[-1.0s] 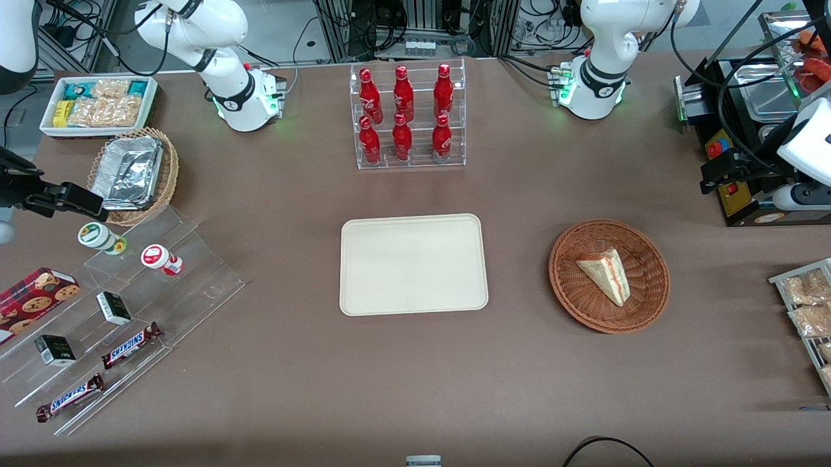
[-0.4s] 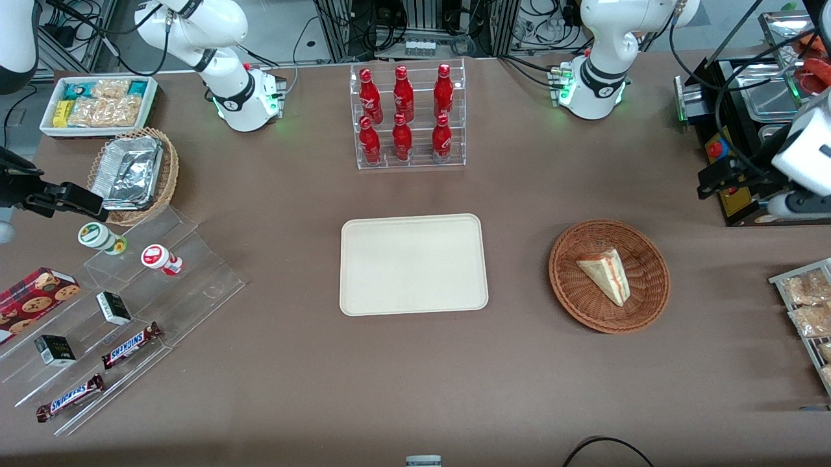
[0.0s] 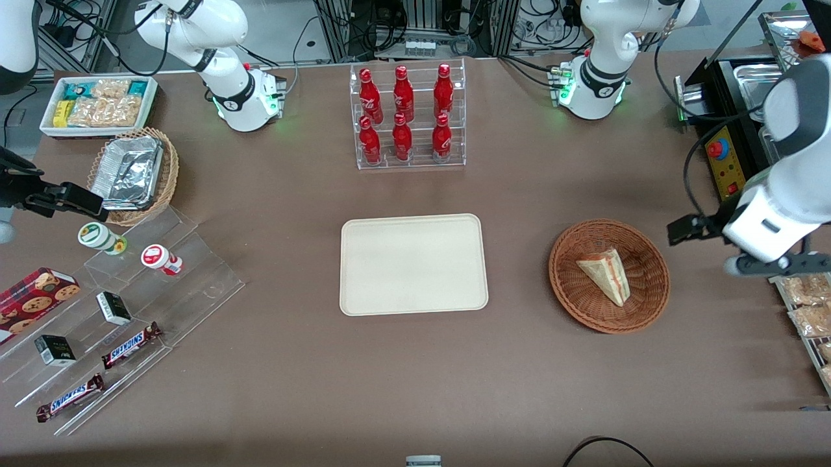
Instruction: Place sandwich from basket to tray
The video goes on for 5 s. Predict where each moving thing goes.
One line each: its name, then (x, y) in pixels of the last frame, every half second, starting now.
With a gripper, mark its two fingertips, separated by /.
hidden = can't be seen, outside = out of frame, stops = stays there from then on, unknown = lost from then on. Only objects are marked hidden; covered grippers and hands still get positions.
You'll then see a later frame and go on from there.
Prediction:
triangular sandwich: (605, 275) (605, 275) (605, 275) (605, 275) (605, 275) (606, 275) (617, 277) (605, 279) (533, 280) (463, 275) (428, 270)
gripper: (672, 241)/(722, 239) (626, 273)/(668, 266) (609, 279)/(643, 264) (599, 272)/(629, 257) (594, 269)/(624, 254) (592, 272)/(620, 258) (608, 269)/(619, 264) (615, 268)/(622, 265) (530, 266)/(538, 265) (461, 258)/(468, 259) (428, 255)/(434, 255)

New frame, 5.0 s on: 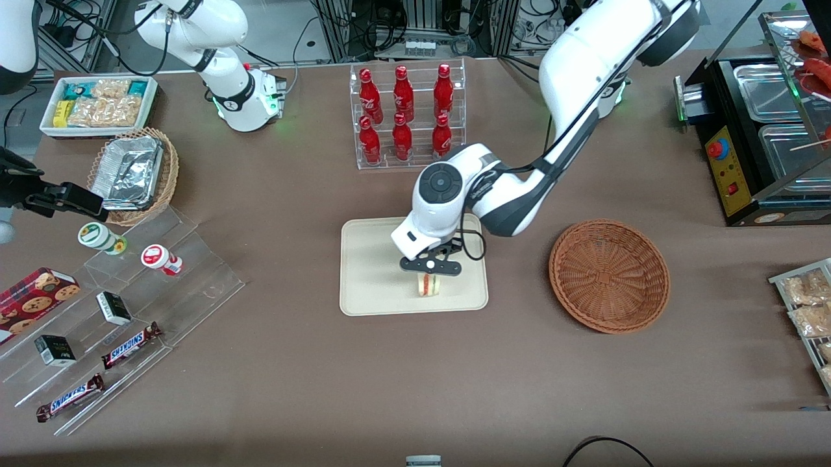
gripper: (427, 255)/(434, 255) (421, 254)/(427, 254) (414, 253)/(420, 253) (406, 253)/(424, 255) (404, 261)/(441, 261) (458, 264)/(500, 255) (546, 257)/(593, 246) (597, 226)/(649, 219) (657, 207)/(711, 206) (707, 192)/(762, 194) (691, 190)/(748, 194)

